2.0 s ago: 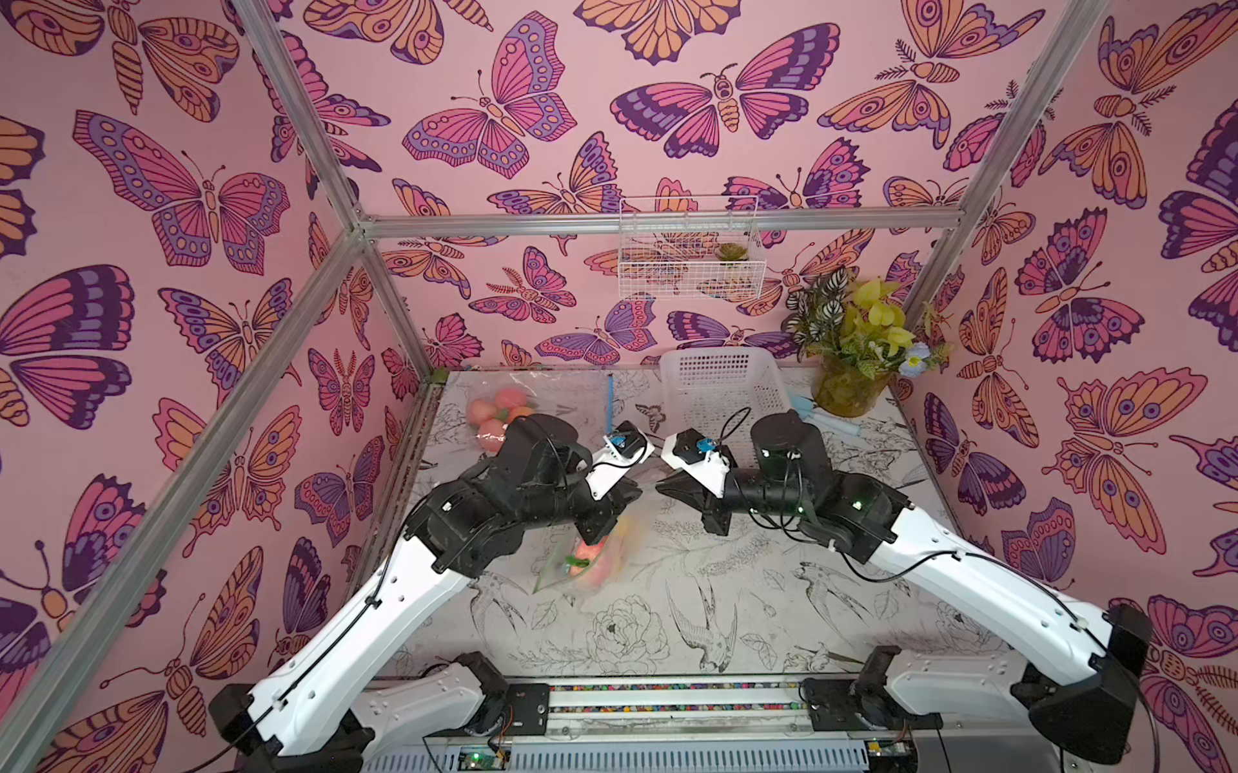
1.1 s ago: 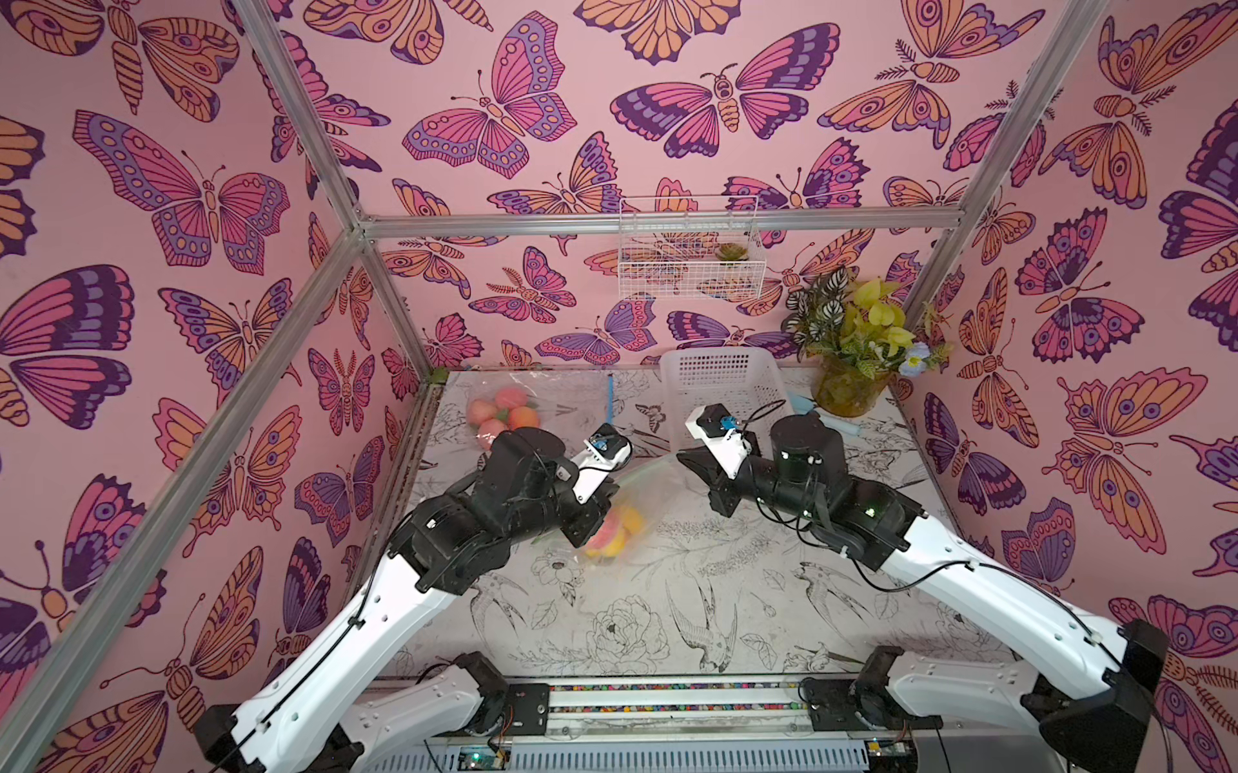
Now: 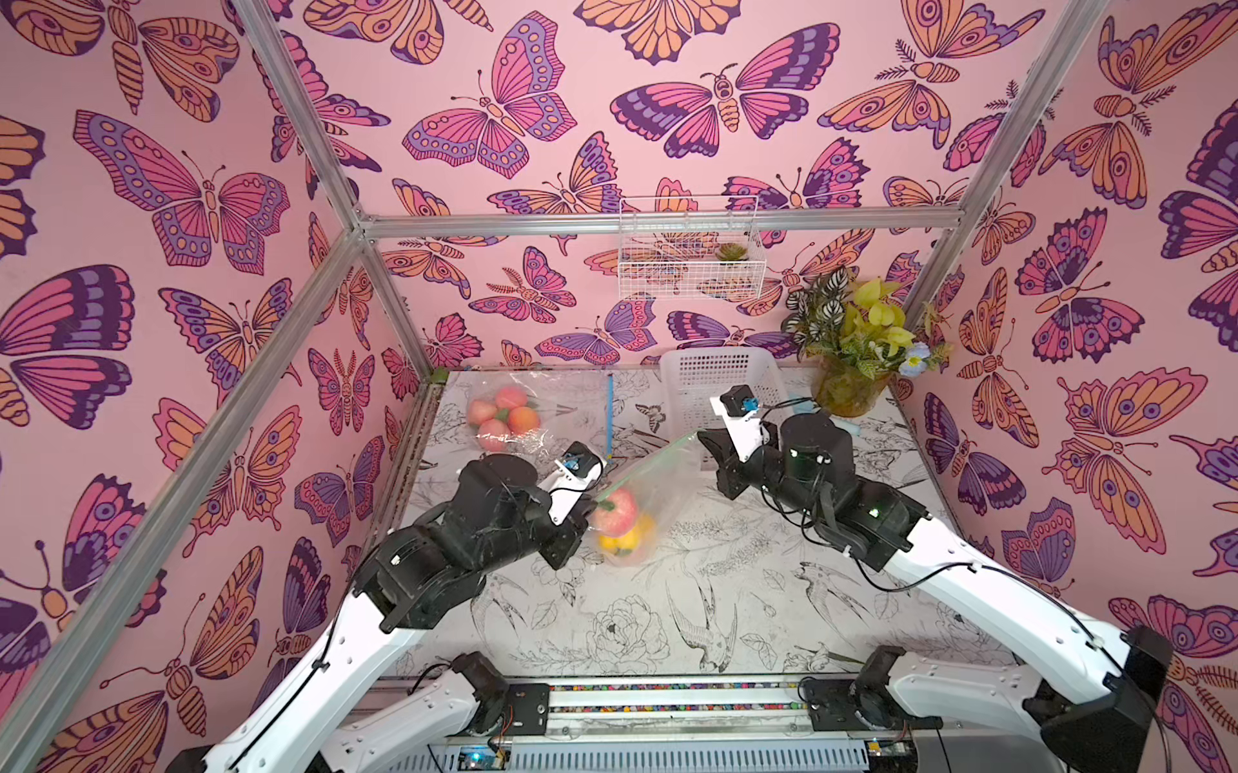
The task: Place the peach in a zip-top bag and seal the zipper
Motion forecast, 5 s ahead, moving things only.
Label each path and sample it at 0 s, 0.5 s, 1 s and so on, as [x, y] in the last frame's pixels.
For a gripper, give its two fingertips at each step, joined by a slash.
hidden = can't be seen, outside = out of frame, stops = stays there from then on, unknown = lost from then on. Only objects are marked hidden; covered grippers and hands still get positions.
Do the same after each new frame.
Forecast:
green-zipper bag with fruit: [632, 501] [634, 499] [634, 499] [633, 499] [629, 500] [627, 501] [627, 501] [617, 504] [575, 502] [512, 496] [470, 493]
pink peach: [615, 512] [617, 510] [617, 510] [616, 510] [614, 510] [615, 512] [618, 512] [613, 512] [570, 504] hidden hidden
robot's left gripper: [590, 501]/[594, 505] [579, 511]/[583, 515] [573, 515]/[577, 519] [570, 519]/[575, 523] [565, 486]/[590, 509] [602, 453]/[629, 480] [626, 460]/[642, 478] [629, 470]/[630, 471] [571, 463]/[572, 464] [488, 439]/[489, 440] [435, 440]/[436, 440]
robot's right gripper: [700, 432]/[701, 432] [702, 430]/[703, 429] [701, 429]/[701, 429] [698, 430]/[698, 430] [691, 436]/[692, 435] [690, 438]/[690, 438] [690, 439]/[690, 439] [683, 451]/[698, 436] [691, 458]/[719, 432] [699, 455]/[730, 430] [701, 459]/[731, 434]

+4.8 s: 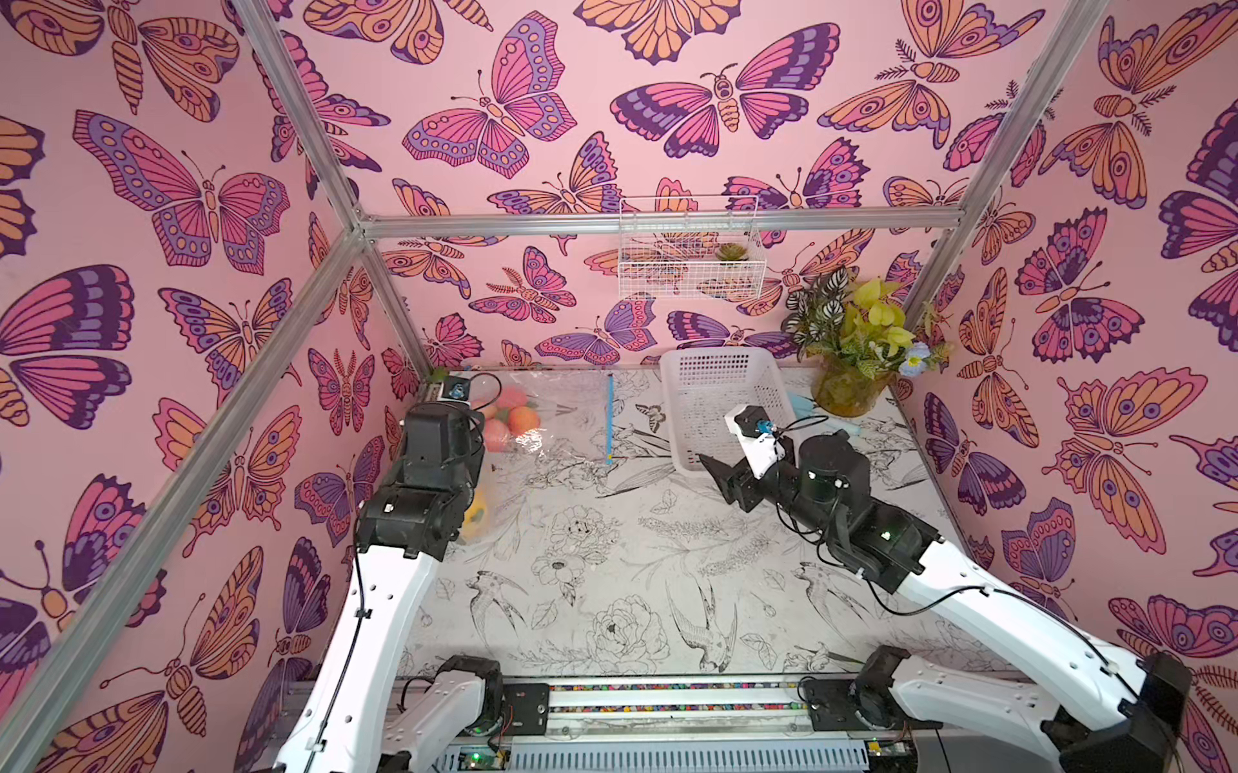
green-zipper bag with fruit: [468, 491] [474, 495] [490, 502] [500, 509] [505, 512] stops
robot's left gripper: [439, 439]/[440, 439] [471, 443]/[472, 443] [542, 477]/[542, 476] [573, 491]/[574, 491] [582, 502]/[583, 502] [578, 502]/[597, 497] [562, 479]/[592, 473] [504, 474]/[539, 469] [474, 482]/[509, 477] [461, 490]/[507, 481] [477, 481]/[526, 476]
robot's right gripper: [701, 455]/[732, 430] [701, 462]/[732, 437] [701, 468]/[731, 443] [700, 468]/[730, 443] [700, 469]/[730, 444] [700, 473]/[731, 448] [709, 471]/[741, 449] [777, 461]/[818, 452] [836, 478]/[880, 483] [843, 488]/[885, 499] [832, 480]/[873, 488]

